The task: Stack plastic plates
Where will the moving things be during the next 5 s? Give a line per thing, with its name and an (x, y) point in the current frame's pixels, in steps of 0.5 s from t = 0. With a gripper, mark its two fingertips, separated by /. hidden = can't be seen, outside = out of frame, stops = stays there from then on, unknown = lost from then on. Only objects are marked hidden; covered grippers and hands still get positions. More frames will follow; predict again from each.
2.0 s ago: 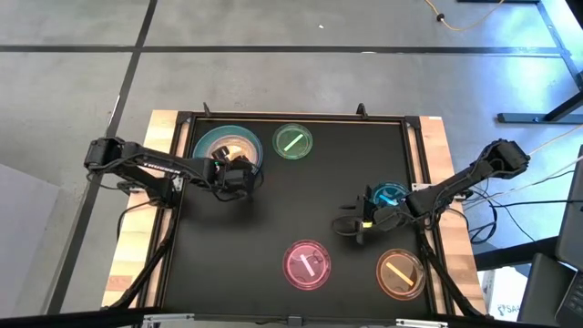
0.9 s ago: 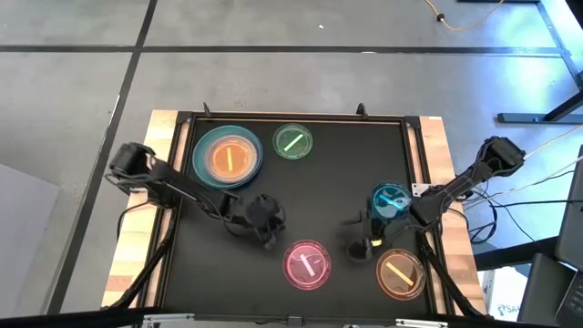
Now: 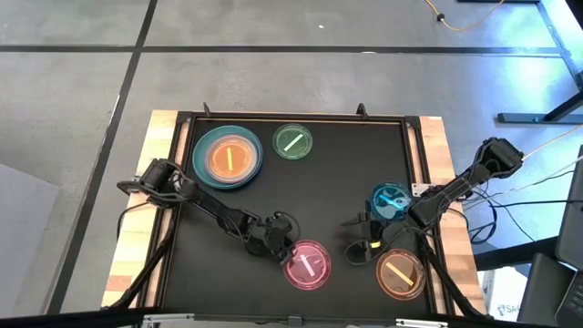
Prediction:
pink translucent plate: (307, 264) (307, 264) (305, 262) (291, 222) (261, 180) (233, 157) stops
left gripper: (293, 251)/(283, 261) (291, 254)/(286, 259) (289, 252)/(285, 256) (275, 219)/(272, 223) (246, 182)/(244, 186) (221, 162)/(220, 166) (219, 160)/(220, 169) (237, 150)/(238, 162) (267, 160)/(268, 172) (281, 160)/(283, 172) (284, 152)/(287, 165)
right gripper: (340, 225)/(345, 237) (341, 223)/(345, 235) (341, 222)/(345, 234) (341, 221)/(344, 232) (341, 220)/(344, 232) (341, 219)/(344, 231) (341, 218)/(344, 231) (341, 215)/(344, 228) stops

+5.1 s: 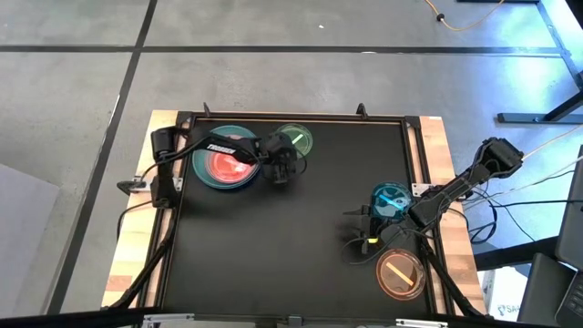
green translucent plate: (292, 141) (292, 140) (297, 144) (276, 146) (234, 153) (231, 158) stops
blue translucent plate: (391, 201) (391, 201) (391, 201) (391, 201) (391, 201) (391, 201) (391, 201) (391, 201) (388, 201) (382, 200) (377, 199)
left gripper: (283, 150)/(287, 162) (284, 153)/(286, 157) (289, 156)/(291, 159) (269, 159)/(271, 163) (234, 167)/(236, 171) (237, 174)/(239, 184) (265, 202)/(264, 213) (284, 222)/(281, 232) (289, 226)/(286, 236) stops
right gripper: (343, 213)/(344, 227) (343, 213)/(344, 227) (343, 213)/(344, 227) (343, 213)/(344, 227) (343, 214)/(345, 227) (343, 215)/(346, 228) (353, 212)/(354, 226) (370, 210)/(368, 222) (376, 210)/(375, 220) stops

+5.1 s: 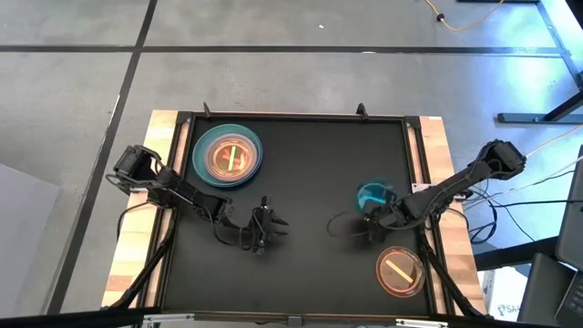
blue translucent plate: (376, 199) (354, 207) (331, 215) (322, 219) (322, 219) (322, 218) (312, 213) (288, 196) (253, 167) (234, 159) (231, 159)
left gripper: (290, 224)/(288, 234) (292, 223)/(290, 235) (293, 223)/(292, 235) (304, 224)/(303, 237) (312, 225)/(310, 236) (311, 227)/(310, 231) (302, 224)/(301, 227) (278, 208)/(278, 212) (244, 181)/(245, 185) (228, 174)/(230, 178) (246, 179)/(248, 193)
right gripper: (373, 212)/(374, 216) (355, 220)/(357, 224) (337, 227)/(339, 231) (328, 227)/(330, 238) (323, 222)/(326, 240) (322, 222)/(322, 240) (327, 218)/(325, 233) (329, 215)/(325, 228) stops

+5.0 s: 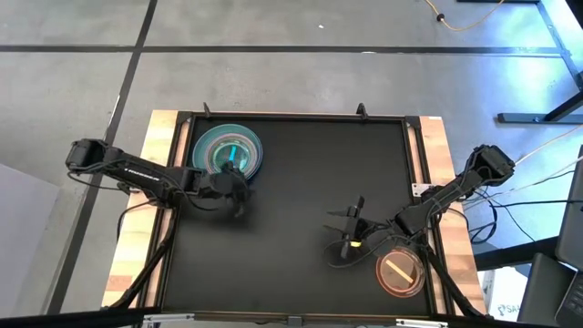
brown translucent plate: (401, 273) (401, 273) (401, 273) (401, 273) (401, 273) (400, 272) (386, 263) (353, 244) (318, 229) (312, 223) (312, 222)
left gripper: (246, 179)/(248, 193) (272, 215)/(269, 226) (275, 230)/(273, 235) (275, 236)/(275, 238) (276, 234)/(275, 236) (276, 233)/(275, 235) (276, 233)/(275, 237) (277, 232)/(274, 242) (277, 232)/(274, 243) (278, 232)/(275, 244) (296, 235)/(292, 247)
right gripper: (326, 212)/(322, 226) (328, 240)/(332, 252) (355, 253)/(356, 266) (381, 266)/(378, 278) (392, 275)/(388, 288) (391, 280)/(388, 288) (379, 276)/(379, 280) (352, 258)/(353, 261) (325, 245)/(327, 248) (319, 237)/(322, 244) (334, 254)/(336, 267)

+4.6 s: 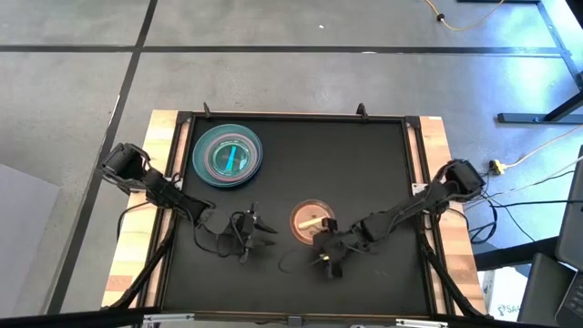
brown translucent plate: (312, 222) (312, 222) (312, 222) (313, 219) (280, 196) (249, 174) (228, 159) stops
left gripper: (278, 232)/(275, 244) (301, 235)/(296, 248) (307, 230)/(303, 241) (305, 231)/(304, 235) (271, 210)/(271, 213) (240, 189)/(240, 193) (223, 175)/(224, 180) (230, 175)/(234, 183) (256, 182)/(257, 191) (254, 180)/(254, 184) (248, 181)/(248, 184)
right gripper: (319, 236)/(322, 243) (338, 259)/(339, 272) (349, 257)/(349, 270) (346, 254)/(347, 268) (345, 251)/(346, 264) (344, 248)/(345, 261) (342, 246)/(342, 257) (333, 237)/(333, 247) (325, 211)/(325, 216) (323, 182)/(323, 185) (338, 183)/(338, 185)

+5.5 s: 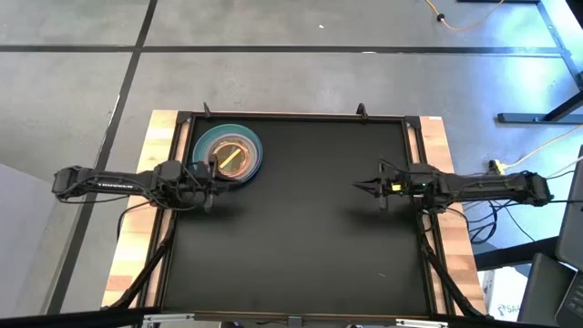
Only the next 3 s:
right gripper: (353, 183)/(353, 185) (364, 182)/(364, 184) stops

